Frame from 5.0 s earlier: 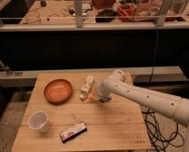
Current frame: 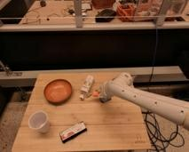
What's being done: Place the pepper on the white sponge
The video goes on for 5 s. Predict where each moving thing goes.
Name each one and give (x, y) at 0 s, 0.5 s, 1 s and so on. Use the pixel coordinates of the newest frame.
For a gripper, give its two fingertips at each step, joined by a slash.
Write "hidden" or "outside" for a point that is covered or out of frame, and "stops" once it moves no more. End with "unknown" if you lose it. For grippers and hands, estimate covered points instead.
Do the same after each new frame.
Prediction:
robot's right gripper: (100, 93)/(100, 92) (100, 93)/(100, 91) (100, 92)/(100, 91) (100, 93)/(100, 90) (99, 93)/(99, 90) (99, 92)/(99, 90) (99, 92)/(99, 89) (99, 91)/(99, 89) (99, 90)/(99, 89) (100, 90)/(100, 88) (101, 89)/(101, 88)

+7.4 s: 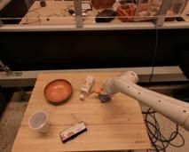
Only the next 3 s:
robot's right gripper: (103, 90)/(103, 89) (103, 90)/(103, 89) (103, 90)/(103, 89) (103, 91)/(103, 89) (103, 91)/(103, 89) (103, 93)/(103, 87) (105, 98)/(103, 80)

